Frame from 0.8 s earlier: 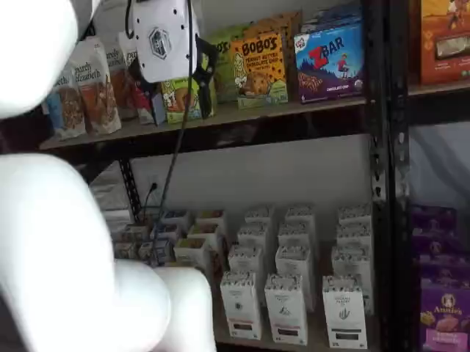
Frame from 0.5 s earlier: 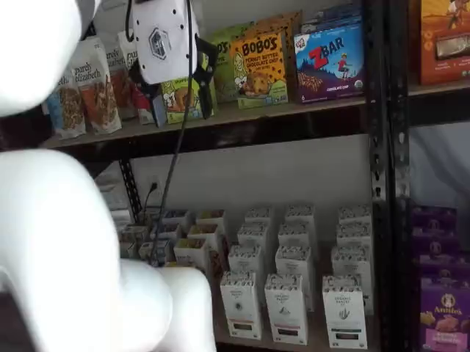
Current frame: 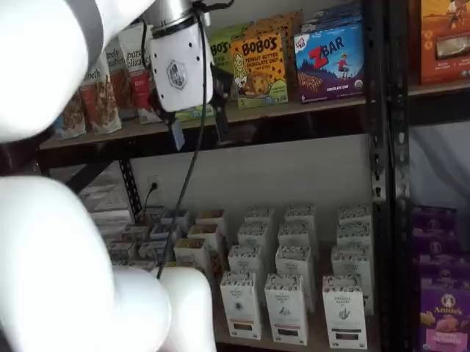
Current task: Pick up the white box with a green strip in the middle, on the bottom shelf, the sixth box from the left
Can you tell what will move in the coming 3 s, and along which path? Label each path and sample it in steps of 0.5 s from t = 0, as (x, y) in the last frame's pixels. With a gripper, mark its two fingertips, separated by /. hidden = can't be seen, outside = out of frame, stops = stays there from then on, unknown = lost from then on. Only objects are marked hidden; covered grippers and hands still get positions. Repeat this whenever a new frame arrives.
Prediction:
gripper: (181, 140)/(221, 132) (211, 192)/(250, 187) (230, 246)/(267, 242) (237, 282)/(271, 280) (250, 296)/(282, 296) (270, 299)/(301, 299) (290, 295)/(320, 295)

